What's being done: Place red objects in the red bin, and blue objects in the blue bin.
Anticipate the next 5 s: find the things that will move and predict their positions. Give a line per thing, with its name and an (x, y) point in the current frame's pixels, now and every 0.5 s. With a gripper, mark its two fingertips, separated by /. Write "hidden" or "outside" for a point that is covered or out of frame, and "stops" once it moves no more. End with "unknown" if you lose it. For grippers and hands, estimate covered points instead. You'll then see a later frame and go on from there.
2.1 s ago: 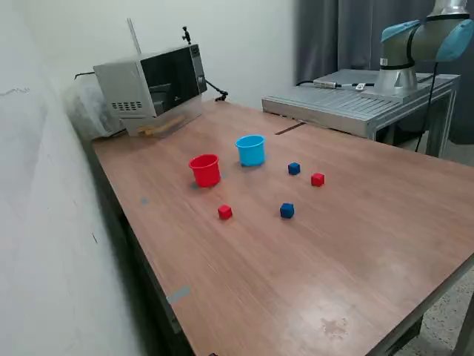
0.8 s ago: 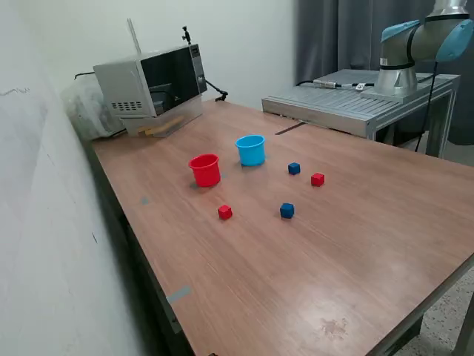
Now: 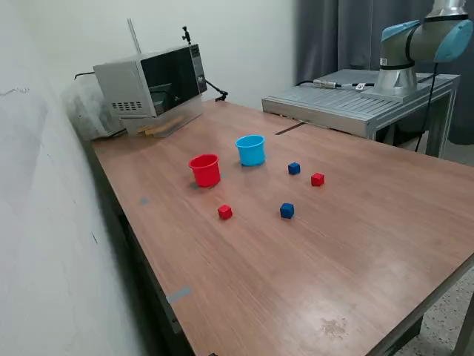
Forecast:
gripper: outside (310, 10)/(341, 3) (313, 85)/(342, 85) (332, 118)/(365, 121) (338, 147)/(372, 151) (321, 163)/(353, 169) (304, 166)/(333, 173) (304, 168)/(332, 175) (308, 171)/(336, 177) (316, 176)/(327, 178) (322, 179)/(322, 179)

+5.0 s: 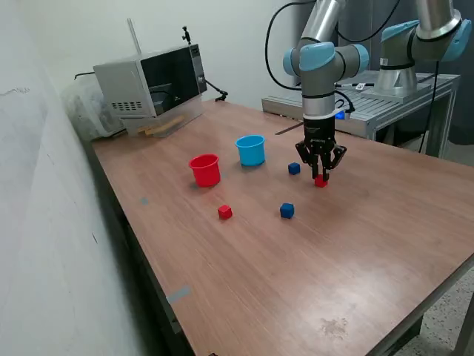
red cube: (321, 181) (317, 173) (283, 131) (227, 106) (209, 121) (210, 131) (210, 138) (206, 142) hidden hidden hidden
gripper: (322, 179)/(322, 179) (318, 170)/(318, 170) (284, 125)/(284, 125) (223, 100)/(223, 100) (208, 119)/(208, 119) (210, 129)/(210, 129) (210, 136)/(210, 136) (206, 141)/(206, 141) (203, 141)/(203, 141) (199, 132)/(210, 142) (210, 106)/(223, 114)

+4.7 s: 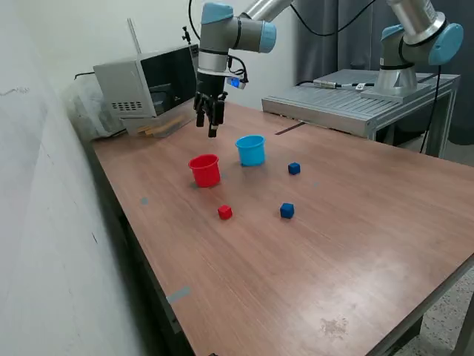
gripper: (200, 127)/(212, 137) (221, 85)/(237, 92) (255, 46)/(280, 48) (290, 56)/(324, 58) (280, 114)/(306, 120) (273, 131)/(294, 139) (285, 138)/(307, 146) (287, 145)/(309, 152) (287, 151)/(308, 159) (286, 156)/(307, 164) (287, 161)/(308, 168)

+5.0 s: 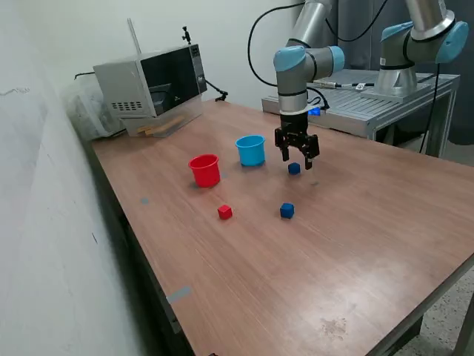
blue cube: (294, 168) (294, 168) (295, 169) (293, 166) (280, 149) (266, 138) (253, 131) hidden hidden hidden hidden
gripper: (287, 161)/(308, 168) (287, 164)/(308, 171) (293, 172)/(293, 172) (292, 170)/(292, 170) (278, 152)/(278, 152) (254, 135)/(254, 135) (247, 131)/(247, 131) (245, 130)/(245, 130) (238, 123)/(253, 129) (255, 118)/(276, 124) (297, 92)/(331, 95)

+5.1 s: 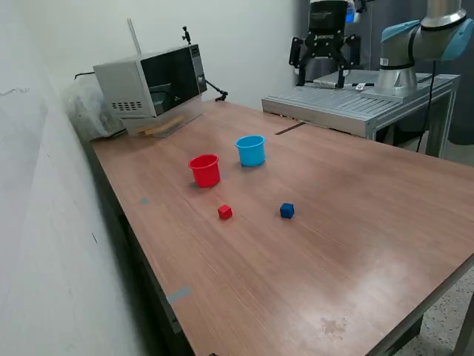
blue cube: (287, 211) (287, 211) (287, 211) (287, 211) (287, 211) (287, 211) (286, 210) (284, 209) (273, 184) (256, 141) (246, 116)
gripper: (304, 85)/(340, 86) (316, 87)/(359, 88) (309, 148)/(349, 153) (294, 182)/(330, 190) (275, 194)/(308, 202) (270, 198)/(301, 207) (279, 205)/(291, 208) (286, 208)/(286, 208) (280, 189)/(280, 189) (261, 126)/(261, 126) (246, 115)/(246, 115)

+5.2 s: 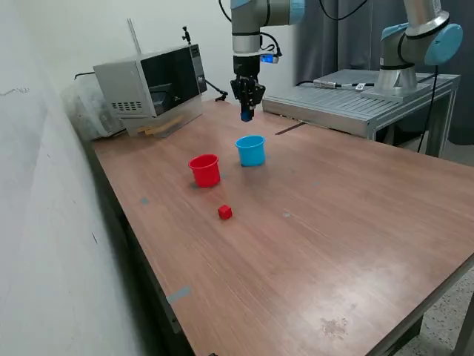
blue cube: (247, 116) (253, 119) (253, 119) (254, 136) hidden hidden hidden hidden hidden hidden hidden
gripper: (248, 116)/(248, 116) (255, 119)/(255, 119) (254, 119)/(254, 119) (253, 118)/(253, 118) (245, 108)/(263, 114) (267, 78)/(292, 82) (286, 52)/(321, 55) (256, 82)/(287, 87) (246, 144)/(271, 155) (235, 182)/(257, 198) (223, 197)/(242, 212)

